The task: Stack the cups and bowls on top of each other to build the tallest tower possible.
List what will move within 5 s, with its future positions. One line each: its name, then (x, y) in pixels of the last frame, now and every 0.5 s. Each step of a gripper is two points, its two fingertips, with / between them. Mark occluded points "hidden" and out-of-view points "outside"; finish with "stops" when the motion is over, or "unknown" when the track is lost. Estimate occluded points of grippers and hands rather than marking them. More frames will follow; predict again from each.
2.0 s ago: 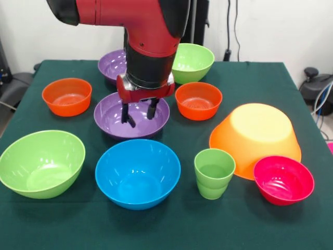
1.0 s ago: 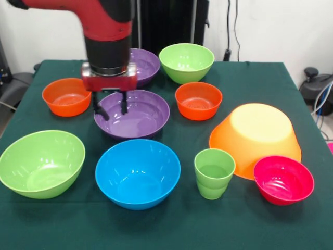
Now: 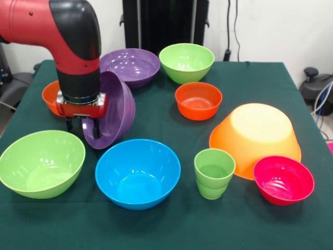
shallow purple bowl: (108, 110) (112, 110) (123, 116) stops
black fingertip pad: (76, 132) (78, 133) (74, 121) (61, 95) (59, 90) (68, 100) (75, 105) (79, 106) (82, 107) stops
gripper: (96, 138)/(78, 138) (98, 137)/(80, 137) (94, 129)/(77, 127) (82, 101)/(63, 98) (78, 96)/(59, 93) (89, 109)/(70, 107) (97, 112)/(77, 111) (100, 113)/(81, 112) (104, 113)/(84, 112) stops

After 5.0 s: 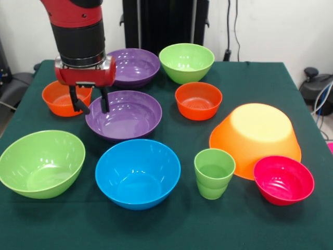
black fingertip pad: (83, 107) (77, 119) (61, 134) (60, 140) (62, 139) (54, 134) (49, 132) (49, 129) (59, 123) (67, 120) (71, 122)
gripper: (104, 113)/(85, 113) (100, 123)/(80, 122) (84, 141)/(63, 139) (81, 147)/(59, 145) (86, 147)/(64, 146) (78, 141)/(56, 140) (73, 139)/(50, 137) (72, 136)/(49, 134) (83, 131)/(60, 130) (91, 128)/(69, 127) (95, 129)/(73, 128)

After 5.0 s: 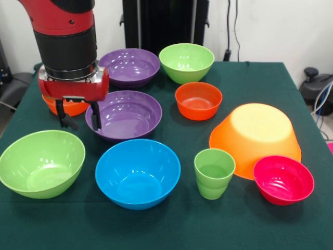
black fingertip pad: (71, 122) (73, 123) (74, 122) (73, 121) (67, 121) (66, 132) (75, 142) (82, 148) (82, 150) (74, 145) (67, 143)
gripper: (95, 129)/(73, 128) (96, 130)/(74, 129) (98, 129)/(76, 128) (97, 128)/(75, 127) (91, 129)/(69, 128) (85, 139)/(62, 138) (97, 147)/(75, 146) (103, 154)/(82, 153) (103, 155)/(83, 155) (97, 152)/(76, 151) (89, 147)/(67, 145)

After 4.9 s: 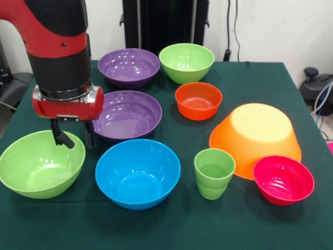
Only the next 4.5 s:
large green bowl: (43, 164) (43, 164) (44, 166) (45, 167) (44, 167) (38, 161) (16, 181) (4, 189) (2, 193) (1, 196)
black fingertip pad: (67, 141) (66, 153) (66, 167) (66, 179) (65, 178) (50, 180) (22, 210) (10, 219) (10, 224) (9, 227)
gripper: (90, 147)/(67, 146) (89, 157)/(67, 156) (94, 173)/(74, 173) (93, 172)/(73, 171) (89, 170)/(70, 169) (86, 185)/(66, 183) (62, 213)/(41, 210) (51, 222)/(30, 219) (52, 223)/(31, 220) unknown

